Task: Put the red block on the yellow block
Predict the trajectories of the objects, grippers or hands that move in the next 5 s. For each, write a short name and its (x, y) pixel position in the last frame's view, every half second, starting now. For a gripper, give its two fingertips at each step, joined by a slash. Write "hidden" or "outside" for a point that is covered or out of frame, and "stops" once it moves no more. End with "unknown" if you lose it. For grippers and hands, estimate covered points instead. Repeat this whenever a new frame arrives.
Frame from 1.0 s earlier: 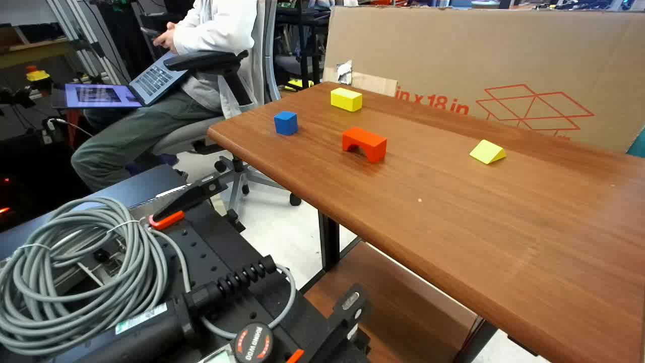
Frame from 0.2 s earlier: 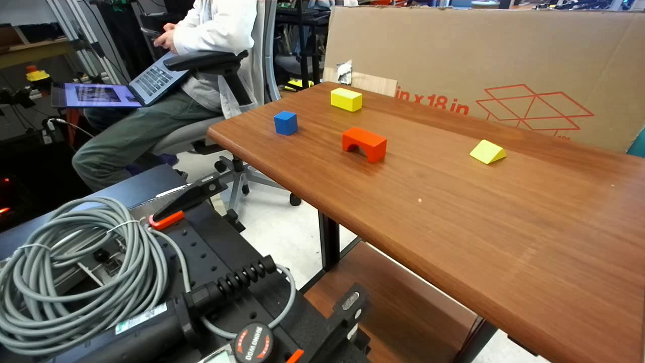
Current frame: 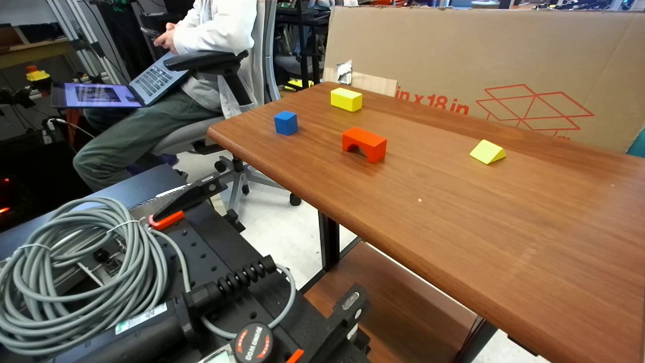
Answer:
red arch block: (364, 144) (364, 144) (364, 144) (364, 144) (364, 144) (364, 144) (364, 144) (364, 144) (367, 145) (372, 137) (367, 102)
gripper: outside outside outside (334, 54)/(278, 43) (374, 130)/(321, 110) (389, 145)/(336, 124) (395, 152)/(344, 133) (393, 152)/(344, 134) (384, 155)/(350, 142) (387, 147)/(354, 135) (384, 109)/(354, 100)

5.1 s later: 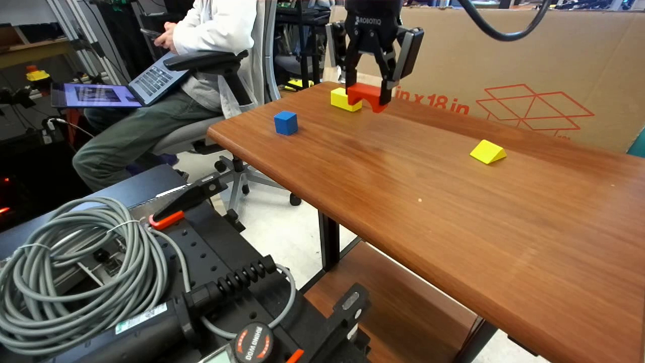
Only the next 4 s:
red arch block: (367, 97) (359, 88) (351, 79) (345, 74) (344, 76) (345, 80) (347, 84) stops
gripper: (382, 104)/(352, 96) (370, 73)/(342, 67) (363, 69)/(336, 63) (357, 79)/(333, 74) (356, 79)/(331, 74) (358, 85)/(334, 80) (359, 88)/(335, 82) (366, 86)/(331, 78) (371, 72)/(336, 64)

